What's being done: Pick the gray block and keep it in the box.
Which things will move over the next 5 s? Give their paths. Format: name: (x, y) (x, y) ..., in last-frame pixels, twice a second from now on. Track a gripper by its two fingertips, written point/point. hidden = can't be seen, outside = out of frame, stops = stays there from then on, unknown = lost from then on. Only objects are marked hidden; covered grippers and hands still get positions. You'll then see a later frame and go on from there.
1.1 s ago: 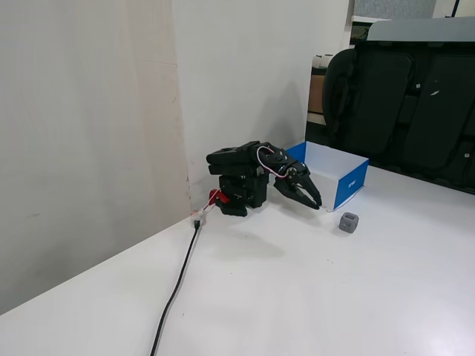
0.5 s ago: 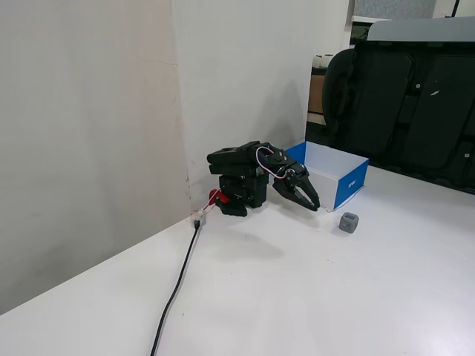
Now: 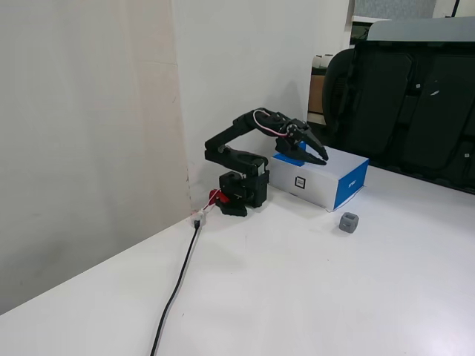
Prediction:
gray block: (349, 222) (349, 222) (349, 222) (349, 222) (347, 215) (339, 177) (331, 140) (328, 140) (328, 166) hidden hidden
black robot gripper: (325, 164)/(327, 159) (333, 183)/(352, 171) (333, 198)/(357, 191) (333, 212)/(363, 210) (333, 217)/(365, 218) (331, 183)/(353, 179) (328, 149)/(341, 141) (334, 147)/(342, 139) (346, 167)/(351, 163) (346, 202)/(351, 198) (335, 209)/(339, 206)

